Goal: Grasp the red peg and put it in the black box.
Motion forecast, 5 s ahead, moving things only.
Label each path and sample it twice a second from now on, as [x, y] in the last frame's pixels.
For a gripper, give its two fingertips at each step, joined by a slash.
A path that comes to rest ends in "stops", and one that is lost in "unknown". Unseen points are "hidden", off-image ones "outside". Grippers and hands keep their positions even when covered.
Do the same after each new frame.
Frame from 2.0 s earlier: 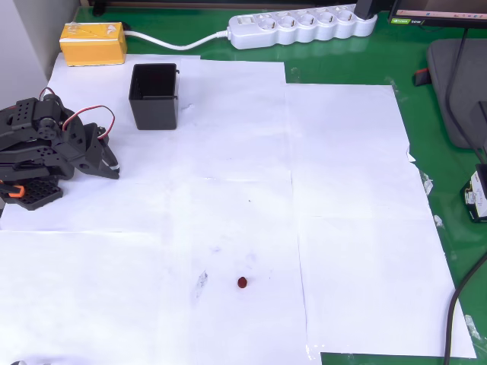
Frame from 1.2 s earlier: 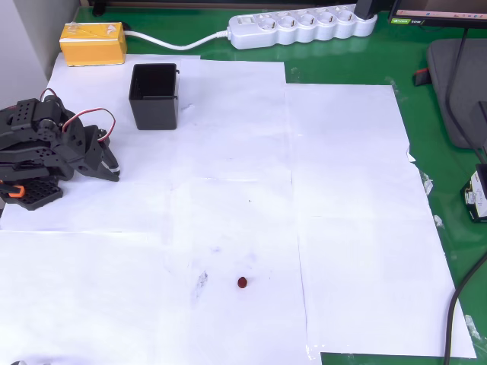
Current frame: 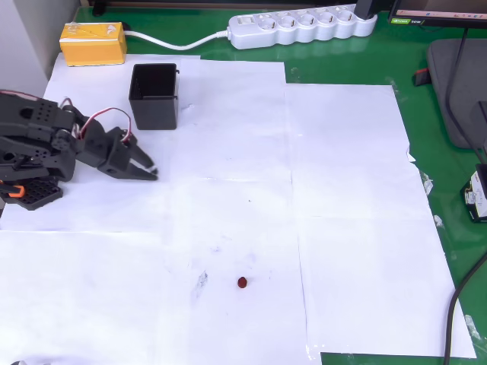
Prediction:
black robot gripper: [157, 178]/[157, 172] [171, 190]/[172, 181] [174, 199]/[176, 190] [182, 208]/[182, 202] [189, 226]/[190, 219] [196, 244]/[198, 237] [205, 257]/[206, 250] [214, 268]/[217, 260] [222, 276]/[231, 255] [224, 280]/[242, 235] [231, 288]/[250, 243]

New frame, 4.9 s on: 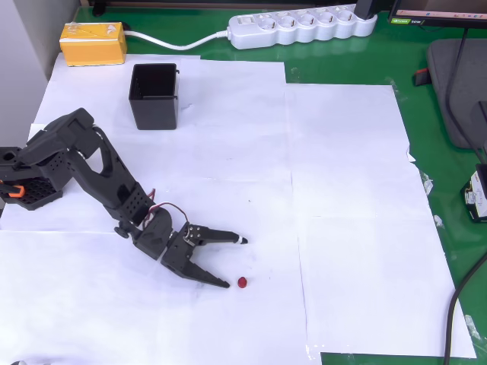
red peg: [242, 282] [242, 282] [242, 282] [242, 282] [242, 282] [242, 282] [236, 272] [227, 255] [213, 229] [185, 170] [157, 110]
black robot gripper: [229, 286]/[247, 241] [237, 294]/[256, 249] [239, 294]/[258, 249] [242, 295]/[261, 249] [243, 294]/[261, 250] [242, 293]/[259, 251] [236, 282]/[250, 248] [227, 263]/[236, 242] [214, 237]/[218, 225] [183, 178]/[188, 166] [152, 119]/[158, 106]

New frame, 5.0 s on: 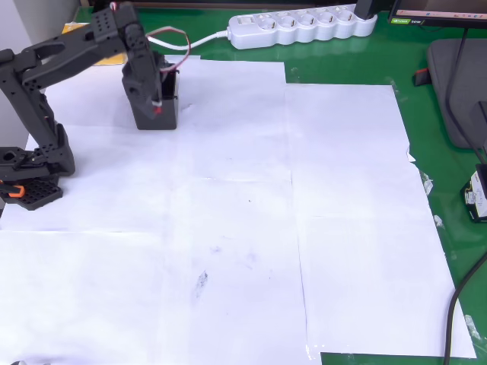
red peg: [157, 110] [155, 75] [156, 72] hidden hidden hidden hidden hidden hidden hidden hidden
black robot gripper: [152, 119]/[158, 106] [151, 83]/[156, 72] [152, 81]/[157, 69] [155, 84]/[162, 64] [160, 91]/[166, 73] [154, 120]/[156, 112] [126, 169]/[128, 162] [131, 177]/[132, 170] [125, 180]/[126, 173] [118, 182]/[119, 175] [118, 182]/[119, 175]

